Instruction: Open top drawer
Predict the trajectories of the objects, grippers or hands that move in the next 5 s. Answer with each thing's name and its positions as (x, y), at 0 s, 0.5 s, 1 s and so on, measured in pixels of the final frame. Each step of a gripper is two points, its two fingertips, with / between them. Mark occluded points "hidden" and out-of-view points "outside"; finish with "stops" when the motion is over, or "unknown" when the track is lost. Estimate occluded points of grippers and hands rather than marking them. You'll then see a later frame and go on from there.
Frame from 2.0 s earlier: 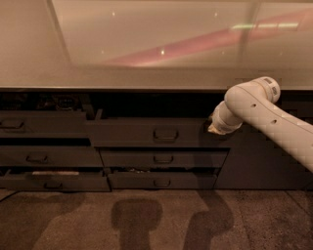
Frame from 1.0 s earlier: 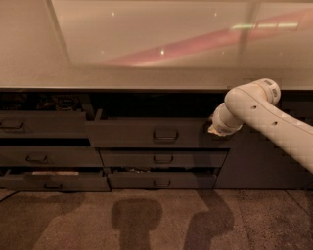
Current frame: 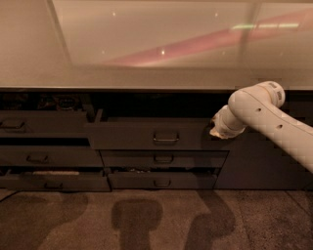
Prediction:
robot gripper: (211, 122)/(210, 133) (211, 122)/(210, 134) (210, 123)/(210, 134) (211, 125)/(211, 137) (211, 126)/(211, 138) (211, 127)/(211, 139) (212, 129)/(212, 141) (212, 131)/(213, 142) (213, 132)/(214, 143) (214, 132)/(214, 141) (217, 115)/(217, 122)

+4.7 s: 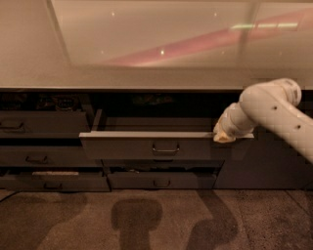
robot gripper: (214, 132)/(214, 140) (218, 107)/(218, 112) (223, 94)/(222, 98) (225, 90)/(224, 95) (222, 100)/(222, 105) (219, 113)/(219, 117) (216, 124)/(216, 128) (215, 126)/(215, 130) (215, 127)/(216, 132) (215, 129)/(216, 133) (213, 129)/(214, 134)

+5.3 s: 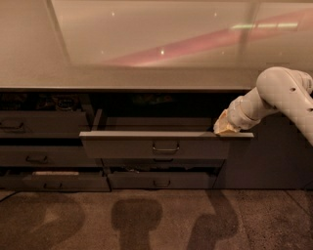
gray drawer with handle: (165, 136) (165, 136) (166, 136) (166, 137) (165, 139) (165, 141) (166, 149) (166, 157) (167, 162) stops
green snack bag: (153, 98) (153, 98) (153, 98) (153, 99) (152, 101) (152, 102) (151, 111) (151, 120) (150, 124) stops
robot gripper: (214, 129)/(215, 134) (214, 125)/(214, 129) (214, 125)/(215, 129) (215, 128)/(216, 131) (214, 128)/(215, 132) (216, 129)/(217, 138) (219, 119)/(220, 150) (225, 115)/(225, 165) (233, 124)/(231, 179) (234, 126)/(233, 182) (236, 128)/(235, 184)

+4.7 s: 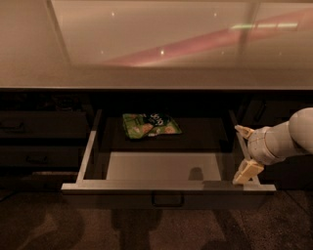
gray drawer with handle: (167, 164) (167, 164) (167, 165) (167, 166) (167, 166) (167, 166) (167, 166) (167, 166) (167, 166) (168, 168) (169, 175)
green snack bag: (150, 125) (150, 126) (150, 127) (149, 128) (150, 128) (150, 128) (150, 128) (150, 128) (150, 128) (150, 130) (152, 135)
robot gripper: (235, 127)/(234, 184) (236, 128)/(235, 185) (235, 129)/(234, 186) (232, 130)/(231, 188) (230, 127)/(229, 183) (230, 119)/(227, 174) (231, 109)/(224, 161) (225, 118)/(221, 169) (219, 126)/(218, 177) (220, 134)/(220, 187) (221, 146)/(224, 201)

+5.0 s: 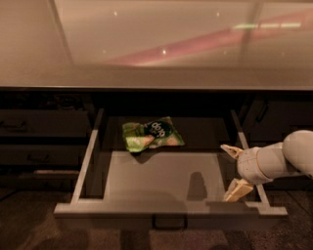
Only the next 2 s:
gray drawer with handle: (169, 175) (168, 183) (168, 187) stops
green snack bag: (152, 135) (151, 143) (150, 147) stops
robot gripper: (221, 146)/(224, 201) (231, 161)/(234, 216) (234, 166)/(237, 222) (236, 162)/(238, 221) (240, 148)/(237, 210)

